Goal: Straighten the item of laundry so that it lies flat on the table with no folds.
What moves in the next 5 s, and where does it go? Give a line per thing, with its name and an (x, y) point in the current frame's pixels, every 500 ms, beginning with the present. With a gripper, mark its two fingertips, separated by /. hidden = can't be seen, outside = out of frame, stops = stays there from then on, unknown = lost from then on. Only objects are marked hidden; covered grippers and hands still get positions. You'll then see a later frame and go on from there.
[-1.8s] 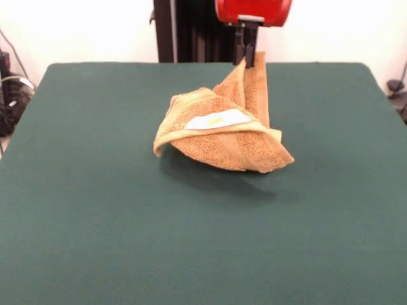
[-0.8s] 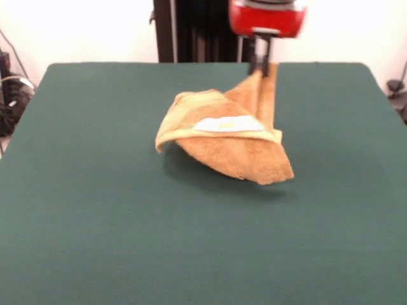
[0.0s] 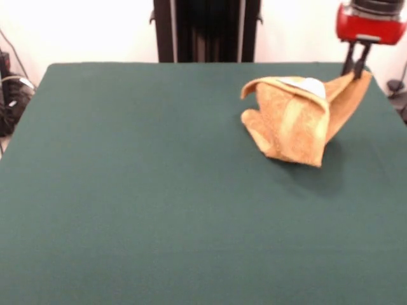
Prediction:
orange towel: (303, 115) (303, 107) (168, 98) (85, 95) (91, 99) (130, 93) (193, 79) (206, 90) (205, 100) (195, 129) (187, 154)
robot gripper: (344, 76)/(357, 78) (323, 57)/(336, 59) (163, 36)/(175, 39) (62, 24)/(74, 28) (67, 25)/(80, 29) (111, 17)/(125, 20) (174, 0)/(187, 2) (194, 14)/(208, 16) (194, 26)/(207, 28) (178, 27)/(204, 30) (163, 25)/(202, 31)

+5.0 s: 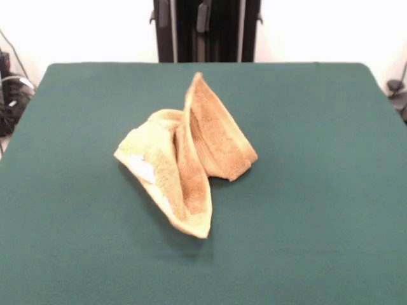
orange towel: (187, 154) (187, 154) (187, 154) (187, 154) (186, 156) (187, 157) (189, 156) (206, 148) (243, 143) (241, 149) (233, 151)
robot gripper: (163, 25)/(202, 31) (163, 25)/(202, 31) (167, 45)/(202, 50) (171, 106)/(207, 110) (173, 138)/(207, 141) (177, 144)/(200, 146) (181, 143)/(194, 145) (196, 125)/(211, 127) (229, 89)/(244, 93) (232, 72)/(247, 75) (227, 68)/(243, 71)

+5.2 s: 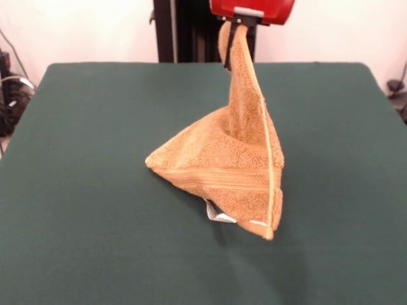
orange towel: (232, 151) (241, 159) (254, 161) (267, 159) (298, 147) (312, 142) (313, 143) (312, 143) (315, 142) stops
robot gripper: (228, 68)/(244, 71) (243, 81)/(259, 84) (256, 86)/(271, 89) (281, 83)/(297, 86) (337, 75)/(351, 79) (354, 77)/(368, 80) (336, 77)/(370, 85) (331, 77)/(364, 85) (331, 47)/(367, 56) (340, 4)/(377, 6) (249, 3)/(290, 12)

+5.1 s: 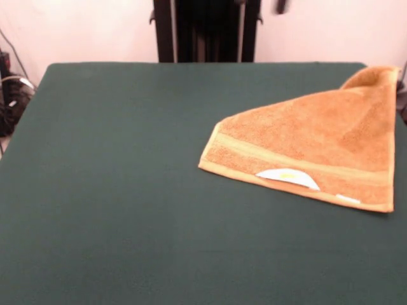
robot gripper: (239, 3)/(280, 13) (140, 35)/(169, 52) (119, 70)/(147, 85) (130, 91)/(159, 106) (144, 96)/(174, 111) (152, 107)/(183, 121) (174, 119)/(205, 132) (212, 123)/(245, 134) (237, 128)/(269, 138) (245, 136)/(275, 147) (223, 126)/(253, 139)

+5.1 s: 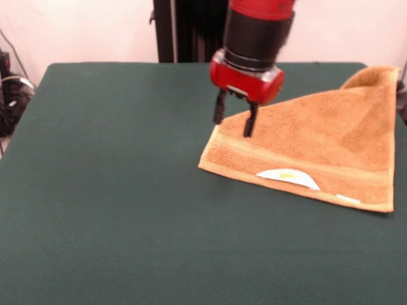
robot gripper: (217, 123)/(247, 137) (179, 105)/(209, 118) (135, 104)/(159, 119) (126, 124)/(150, 139) (163, 138)/(190, 152) (204, 149)/(234, 160) (220, 157)/(249, 169) (220, 168)/(247, 180) (220, 168)/(248, 180) (230, 170)/(239, 177) (231, 170)/(240, 177)

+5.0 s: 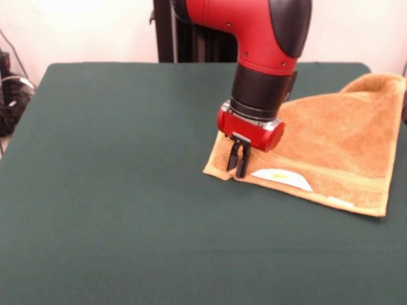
orange towel: (315, 146) (287, 160) (198, 174) (129, 186) (122, 193) stops
robot gripper: (231, 170)/(240, 177) (185, 150)/(193, 156) (91, 136)/(98, 142) (18, 143)/(30, 150) (17, 156)/(44, 169) (25, 163)/(57, 175) (40, 157)/(74, 168) (67, 149)/(103, 157) (105, 143)/(144, 150) (144, 141)/(183, 148) (169, 144)/(207, 151)

